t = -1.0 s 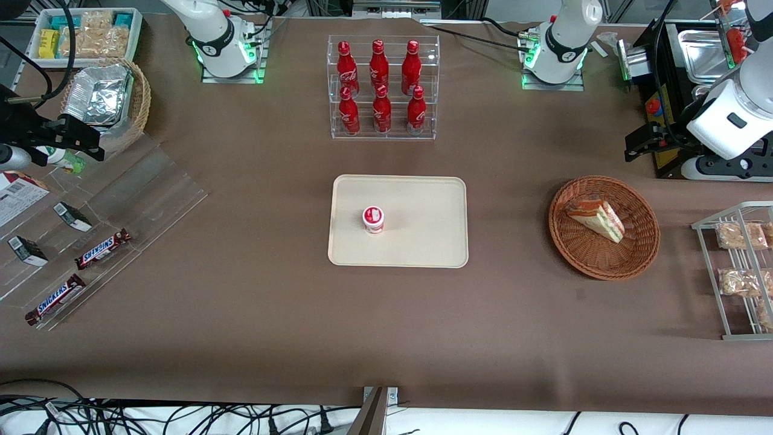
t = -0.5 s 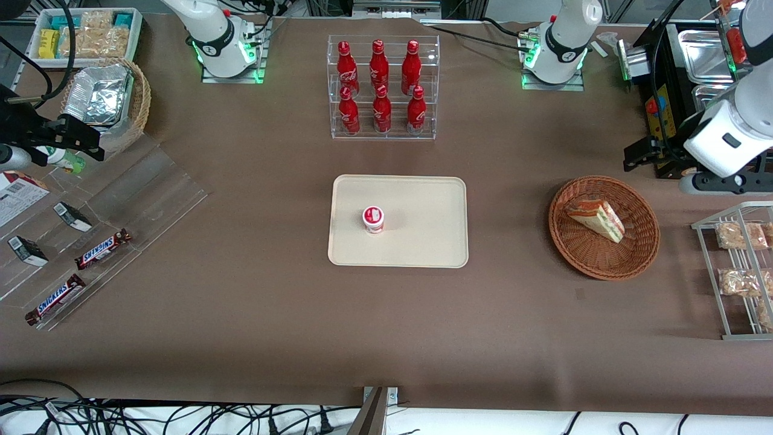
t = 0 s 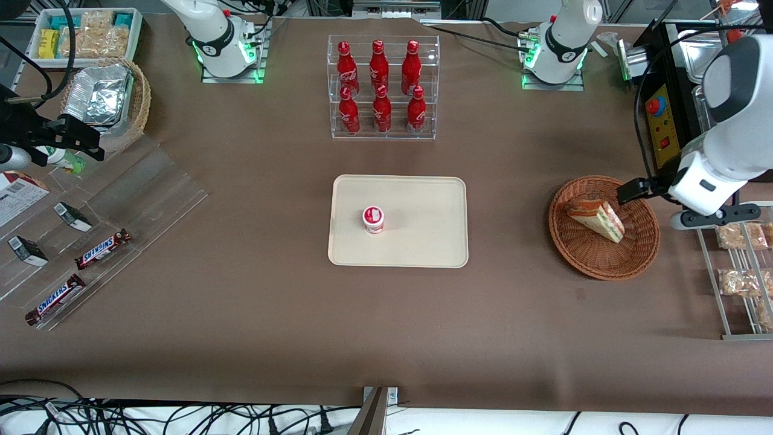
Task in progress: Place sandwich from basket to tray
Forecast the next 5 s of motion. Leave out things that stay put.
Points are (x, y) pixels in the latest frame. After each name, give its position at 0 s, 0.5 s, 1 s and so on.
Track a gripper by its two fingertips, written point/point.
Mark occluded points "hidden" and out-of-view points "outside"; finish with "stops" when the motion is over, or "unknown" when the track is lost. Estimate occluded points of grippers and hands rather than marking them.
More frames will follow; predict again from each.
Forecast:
wrapped triangular sandwich: (598, 219) (598, 219) (598, 219) (598, 219) (598, 219) (598, 220) (599, 221) (605, 220) (619, 217) (619, 208) (589, 196)
gripper: (620, 201)/(662, 195) (607, 219)/(639, 205) (605, 222)/(629, 202) (600, 223)/(620, 199) (592, 228)/(607, 203) (586, 227)/(600, 203) (588, 222)/(596, 210) (597, 216)/(601, 211) (611, 212)/(615, 207) (619, 201)/(625, 196) (582, 185)/(590, 183)

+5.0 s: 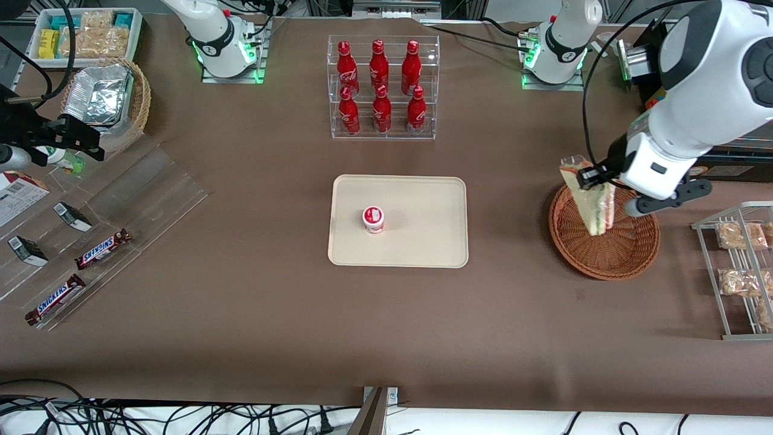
wrapped triangular sandwich: (589, 196) (533, 194) (473, 198) (454, 207) (439, 215) (434, 219) stops
gripper: (583, 185)/(591, 183) (529, 179)/(537, 179) (468, 178)/(476, 178) (451, 189)/(458, 190) (437, 201)/(444, 201) (430, 206)/(436, 207) (430, 207)/(437, 208) (419, 205)/(445, 208) (421, 216)/(455, 215) (463, 227)/(501, 215) (505, 232)/(543, 214)

